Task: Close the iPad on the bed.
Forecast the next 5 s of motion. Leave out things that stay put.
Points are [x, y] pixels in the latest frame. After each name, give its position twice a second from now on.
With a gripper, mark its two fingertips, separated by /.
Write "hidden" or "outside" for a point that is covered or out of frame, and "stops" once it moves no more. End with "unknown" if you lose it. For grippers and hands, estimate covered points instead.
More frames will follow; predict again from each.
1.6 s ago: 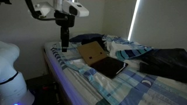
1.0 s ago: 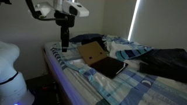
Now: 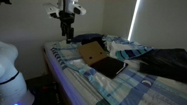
gripper: [69, 43]/[64, 36] [68, 43]/[62, 37] [67, 44]/[60, 38] [67, 44]/[60, 38] [67, 43]/[60, 37] [68, 41]/[63, 36] [69, 37]/[63, 34] [74, 36]/[68, 36] [77, 36]/[71, 38] [80, 39]/[75, 41] [81, 43]/[77, 45]

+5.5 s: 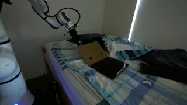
iPad in black and tan folio case: [101, 60] [101, 60] [101, 60] [102, 59] [102, 59] [103, 59] [103, 59] [104, 59] [106, 61] [109, 68] [109, 68]
gripper: [80, 45]/[79, 46] [82, 47]/[82, 47] [83, 47]/[83, 47] [86, 45]/[86, 45] [87, 45]/[87, 45] [90, 44]/[90, 44] [94, 43]/[94, 43] [97, 42]/[97, 43] [98, 44]/[98, 44] [98, 49]/[98, 49] [95, 51]/[95, 51]

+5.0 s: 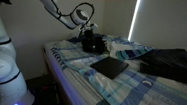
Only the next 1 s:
gripper: [95, 51]/[95, 51] [87, 51]/[87, 51] [82, 44]/[81, 44]

